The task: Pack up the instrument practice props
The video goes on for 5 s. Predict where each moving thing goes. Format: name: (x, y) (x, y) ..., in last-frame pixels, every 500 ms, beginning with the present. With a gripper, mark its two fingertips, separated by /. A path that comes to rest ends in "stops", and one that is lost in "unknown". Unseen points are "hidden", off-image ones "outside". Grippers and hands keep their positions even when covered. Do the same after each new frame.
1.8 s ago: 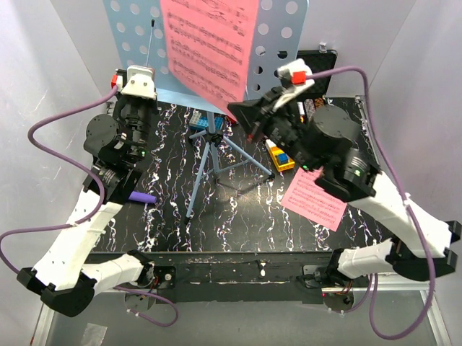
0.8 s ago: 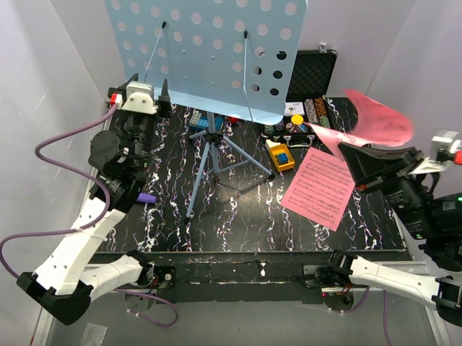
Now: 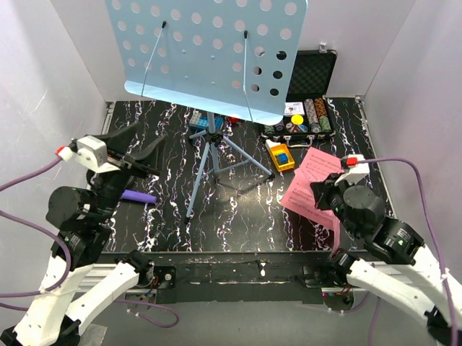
pink sheet music page: (323, 191) (328, 166) (315, 115) (310, 161) (317, 170) (318, 177) (316, 179) (316, 179) (322, 184) stops
pink sheet music page: (321, 188) (321, 188) (321, 188) (321, 188) (321, 188) (321, 188) (321, 188) (321, 188) (326, 198) stops
robot's left gripper: (141, 122)/(167, 133) (153, 139)/(174, 149) (159, 149)/(178, 158) (173, 155)/(191, 164) (176, 158)/(192, 166) (180, 162)/(196, 170) (181, 166)/(196, 173) (182, 170)/(198, 174) (181, 170)/(197, 173) (184, 166)/(201, 170) (194, 134)/(212, 141)
robot's right gripper: (312, 183)/(312, 183) (320, 135)/(320, 135) (317, 115)/(317, 115) (317, 181)/(317, 181) (326, 195)/(326, 195) (324, 197)/(334, 208) (306, 179)/(316, 189) (312, 189)/(322, 199) (321, 196)/(330, 208) (312, 169)/(323, 179) (277, 165)/(286, 166)

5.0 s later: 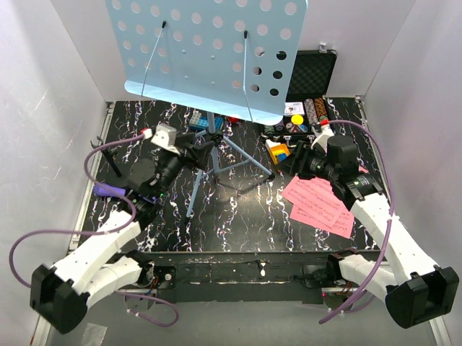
robot's left gripper: (195, 134)/(213, 141) (204, 110)/(221, 117) (213, 98)/(221, 101) (215, 99)/(220, 101) (217, 103)/(222, 106) (216, 103)/(221, 106) (214, 103)/(219, 105) (212, 103)/(217, 105) (212, 103)/(217, 105) (212, 103)/(217, 105) (209, 102)/(214, 104)
robot's right gripper: (276, 165)/(286, 166) (270, 165)/(279, 165) (268, 167)/(277, 166) (245, 167)/(255, 165) (220, 138)/(230, 138) (217, 138)/(224, 138) (216, 142)/(223, 141) (209, 151)/(219, 150) (210, 150)/(219, 149) (215, 145)/(215, 145) (214, 142)/(214, 142)

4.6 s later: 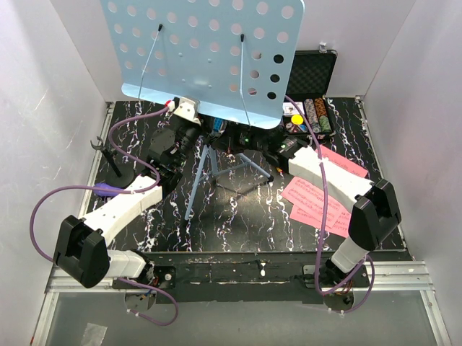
light blue music stand: (205, 86) (204, 85) (203, 85) (203, 84) (202, 84) (202, 84) (200, 83) stops
robot's left gripper: (211, 103)/(217, 105) (208, 102)/(213, 104) (208, 102)/(213, 103) (209, 102)/(215, 104) (209, 102)/(214, 104) (209, 102)/(214, 104) stops
robot's right gripper: (215, 144)/(215, 144) (214, 141)/(214, 141) (213, 140)/(213, 140) (225, 150)/(241, 133) (226, 164)/(242, 160) (214, 146)/(219, 156) (214, 135)/(216, 145) (212, 141)/(212, 144) stops

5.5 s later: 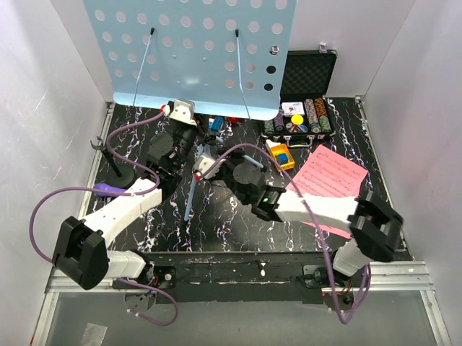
robot's right gripper: (214, 154)/(224, 140) (227, 164)/(246, 155) (218, 144)/(224, 156) (209, 137)/(211, 146) (207, 144)/(207, 146) (208, 146)/(208, 146) (214, 142)/(222, 147) (210, 141)/(211, 142) (210, 141)/(210, 141) (212, 141)/(212, 141) (209, 148)/(218, 139)

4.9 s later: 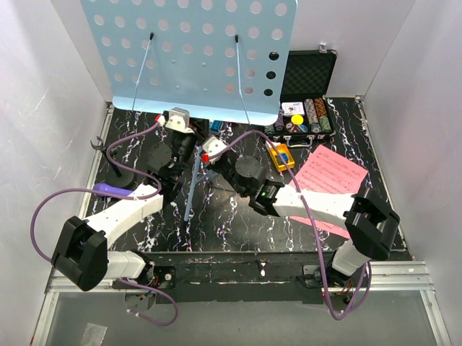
robot's left gripper: (205, 109)/(210, 111) (203, 111)/(208, 112) (199, 124)/(211, 127) (195, 126)/(212, 129) (190, 119)/(210, 123) (201, 111)/(215, 115) (204, 109)/(209, 110) (204, 109)/(210, 111) (203, 111)/(209, 112) (203, 111)/(209, 113) (207, 111)/(213, 113)
robot's right gripper: (211, 141)/(211, 141) (230, 170)/(250, 155) (235, 177)/(257, 164) (232, 183)/(253, 171) (230, 186)/(251, 173) (230, 187)/(251, 176) (226, 190)/(245, 179) (211, 175)/(229, 164) (200, 157)/(219, 148) (202, 149)/(206, 147) (207, 154)/(211, 152)

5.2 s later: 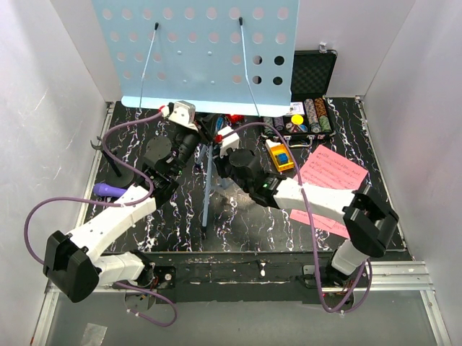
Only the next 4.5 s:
light blue music stand: (203, 80) (201, 81) (204, 102) (208, 116) (207, 116) (203, 114) (196, 119) (201, 136) (205, 152) (195, 159)
robot's left gripper: (210, 108)/(216, 110) (211, 109)/(217, 110) (212, 133)/(218, 134) (213, 143)/(219, 144) (209, 136)/(216, 136) (206, 136)/(213, 136) (201, 144)/(208, 145) (193, 145)/(201, 145) (215, 126)/(216, 127) (213, 133)/(215, 134)
robot's right gripper: (213, 157)/(218, 155) (216, 172)/(220, 169) (220, 201)/(224, 199) (223, 208)/(227, 206) (222, 201)/(226, 200) (221, 201)/(224, 199) (217, 204)/(221, 203) (213, 201)/(216, 200) (217, 199)/(221, 198) (215, 203)/(219, 202)

